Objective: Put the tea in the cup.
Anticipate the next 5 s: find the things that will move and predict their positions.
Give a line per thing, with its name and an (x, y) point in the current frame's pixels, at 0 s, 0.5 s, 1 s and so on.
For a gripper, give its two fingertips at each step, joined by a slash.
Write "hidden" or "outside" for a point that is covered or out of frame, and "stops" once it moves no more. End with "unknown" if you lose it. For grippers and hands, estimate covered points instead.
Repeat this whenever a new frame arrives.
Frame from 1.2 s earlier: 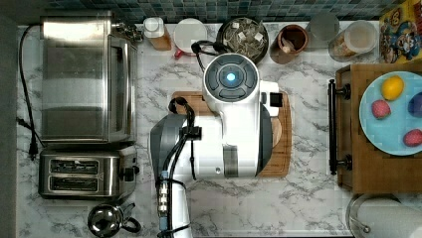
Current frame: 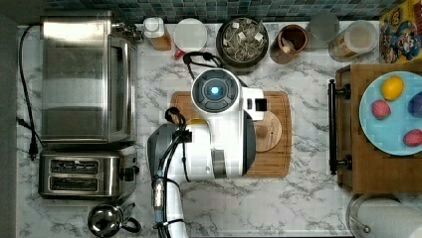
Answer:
gripper: (228, 118)/(224, 113) (213, 140)/(208, 137) (208, 141)/(204, 138) (205, 136)/(201, 133) (202, 136)/(196, 132) (209, 142)/(188, 127) (210, 141)/(186, 124) (207, 141)/(183, 125) stops

